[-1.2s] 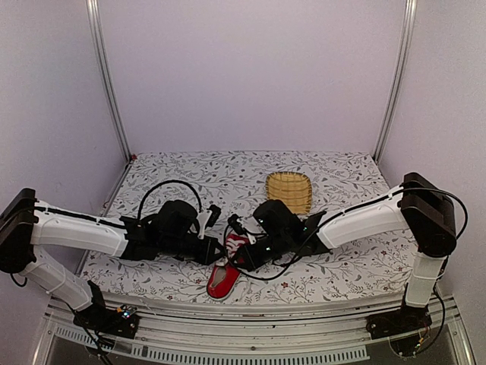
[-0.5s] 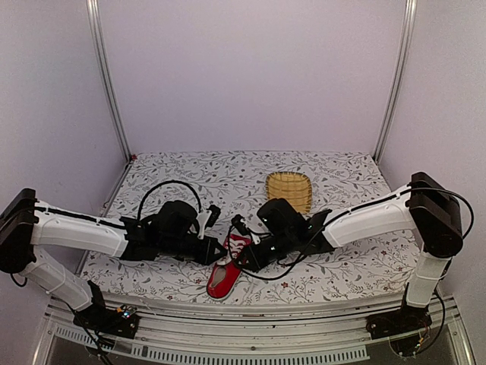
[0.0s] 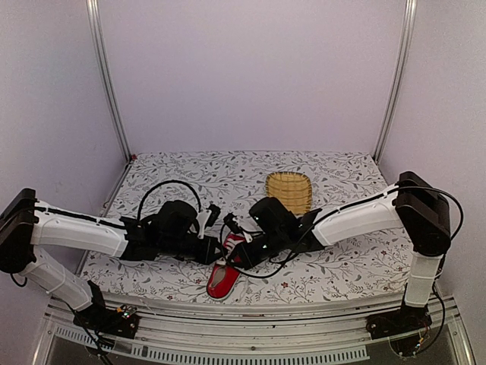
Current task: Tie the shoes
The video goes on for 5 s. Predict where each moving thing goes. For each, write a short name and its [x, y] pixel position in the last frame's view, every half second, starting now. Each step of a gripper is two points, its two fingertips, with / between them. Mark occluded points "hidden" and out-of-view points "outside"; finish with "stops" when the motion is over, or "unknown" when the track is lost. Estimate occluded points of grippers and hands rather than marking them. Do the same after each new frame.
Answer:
robot's left gripper: [227, 252]/[227, 252] [225, 254]/[225, 254] [227, 257]/[227, 257] [218, 247]/[225, 248] [214, 251]/[220, 251] [218, 253]/[223, 253] [216, 254]/[222, 254] [216, 253]/[223, 252] [219, 256]/[225, 255] [222, 258]/[226, 257] [227, 259]/[227, 259]

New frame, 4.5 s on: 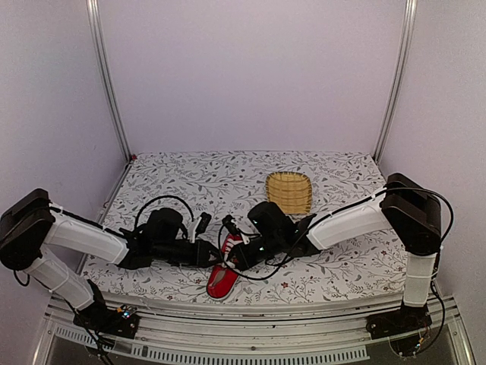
robot's left gripper: [222, 258]/[226, 258] [227, 259]/[227, 259] [221, 256]/[221, 256] [219, 256]/[219, 256] [219, 256]/[219, 256] [216, 255]/[216, 255] [204, 254]/[204, 254] [194, 253]/[194, 253] [194, 251]/[194, 251] [186, 252]/[186, 252] [178, 251]/[190, 248]
robot's right gripper: [224, 263]/[225, 263] [225, 265]/[226, 264] [226, 263]/[234, 260] [226, 258]/[238, 251] [211, 259]/[222, 251] [220, 255]/[221, 255] [246, 253]/[247, 253] [250, 255]/[252, 254] [253, 257]/[254, 257] [258, 261]/[259, 261] [258, 263]/[272, 260]

